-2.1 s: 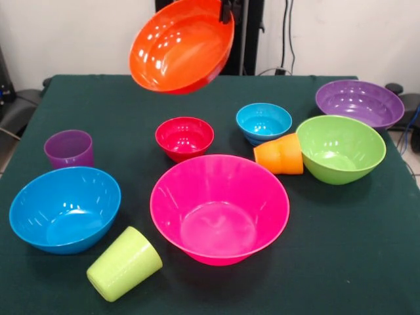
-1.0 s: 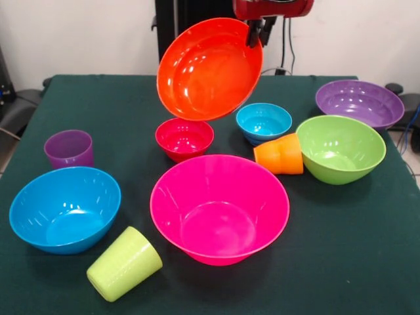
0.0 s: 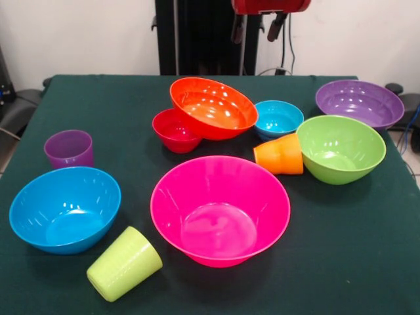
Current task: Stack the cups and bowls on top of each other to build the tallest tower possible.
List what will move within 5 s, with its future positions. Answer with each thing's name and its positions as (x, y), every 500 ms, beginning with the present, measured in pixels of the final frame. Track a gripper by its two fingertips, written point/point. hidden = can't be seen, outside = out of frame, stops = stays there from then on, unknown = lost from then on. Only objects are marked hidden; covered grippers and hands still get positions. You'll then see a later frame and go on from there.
gripper: (270, 40)/(244, 41) (269, 34)/(242, 35) (261, 21)/(234, 21) (247, 27)/(222, 27) (243, 22)/(219, 21) (240, 16)/(216, 16) (239, 12)/(215, 11) (225, 8)/(201, 6) (204, 2)/outside outside outside

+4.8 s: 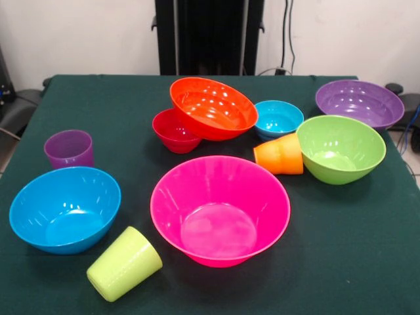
gripper: outside outside (101, 8)/(77, 4) (107, 21)/(83, 18) (131, 60)/(108, 61) (147, 85)/(125, 89) (140, 86)/(119, 92) (112, 56)/(89, 60) (90, 13)/(66, 14) outside outside

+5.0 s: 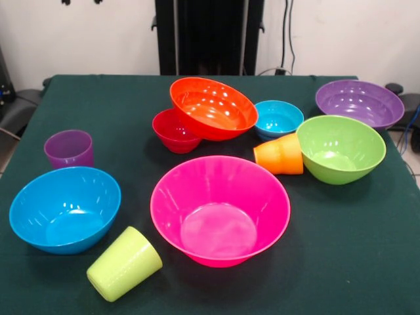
orange bowl: (214, 109) (214, 109) (214, 109) (214, 109) (214, 109) (214, 109) (214, 109) (214, 109) (229, 115) (249, 121) (248, 128)
small red bowl: (180, 130) (180, 130) (180, 130) (180, 130) (180, 130) (180, 130) (180, 130) (180, 130) (190, 133) (206, 141) (214, 141)
small blue bowl: (276, 121) (276, 121) (276, 121) (276, 121) (276, 121) (276, 121) (276, 121) (276, 121) (287, 119) (294, 117) (295, 117)
orange cup: (280, 156) (280, 156) (280, 156) (280, 156) (280, 156) (280, 156) (280, 156) (280, 156) (280, 156) (289, 164) (292, 166)
gripper: outside/(76, 0) (90, 27)/(67, 28) (97, 39)/(75, 40) (106, 41)/(84, 43) (115, 46)/(94, 49) (120, 51)/(100, 56) (129, 69)/(111, 74) (146, 94)/(128, 101) (166, 125)/(149, 132) (186, 135)/(169, 144) (188, 135)/(170, 143)

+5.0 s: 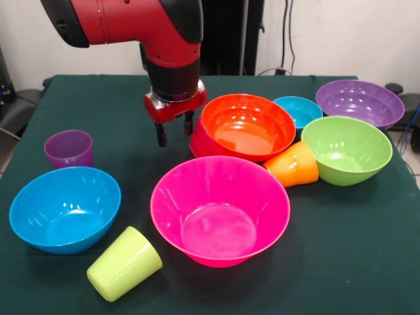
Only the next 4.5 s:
gripper: (189, 134)/(171, 143) (180, 132)/(161, 140) (156, 106)/(134, 111) (147, 70)/(122, 73) (169, 49)/(143, 51) (193, 52)/(168, 56) (207, 68)/(183, 73) (214, 80)/(189, 84) (220, 95)/(195, 101) (224, 92)/(199, 98)

